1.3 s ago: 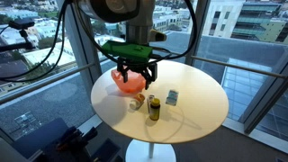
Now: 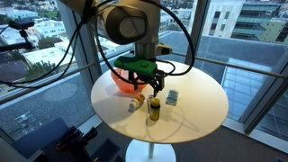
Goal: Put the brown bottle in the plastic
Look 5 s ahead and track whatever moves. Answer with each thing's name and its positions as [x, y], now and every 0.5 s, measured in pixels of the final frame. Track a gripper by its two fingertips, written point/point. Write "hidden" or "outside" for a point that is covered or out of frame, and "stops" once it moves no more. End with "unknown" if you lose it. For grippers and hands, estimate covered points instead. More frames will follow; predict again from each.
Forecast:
brown bottle with yellow cap: [155, 110] [155, 110] [155, 110] [155, 110] [154, 109] [155, 105] [151, 86] [144, 69] [140, 62] [136, 60] [136, 64]
gripper: [154, 96]/[137, 90] [161, 102]/[143, 95] [164, 102]/[147, 96] [163, 103]/[147, 97] [159, 104]/[151, 101] [160, 99]/[153, 97] [155, 80]/[148, 78] [147, 62]/[139, 62] [143, 53]/[135, 54] [139, 53]/[132, 53] [138, 58]/[132, 58]

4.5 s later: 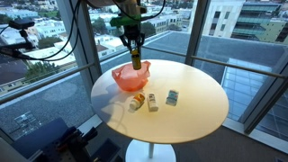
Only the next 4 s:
brown bottle with yellow cap: [136, 59] [136, 65] [135, 71] [134, 74] [135, 76] [135, 78] stops
gripper: [139, 53]/[132, 53] [139, 58]/[132, 58] [138, 65]/[132, 65] [138, 68]/[132, 68] [139, 71]/[133, 71] [139, 74]/[133, 73] [144, 71]/[132, 70] [146, 66]/[132, 64] [145, 62]/[130, 60]

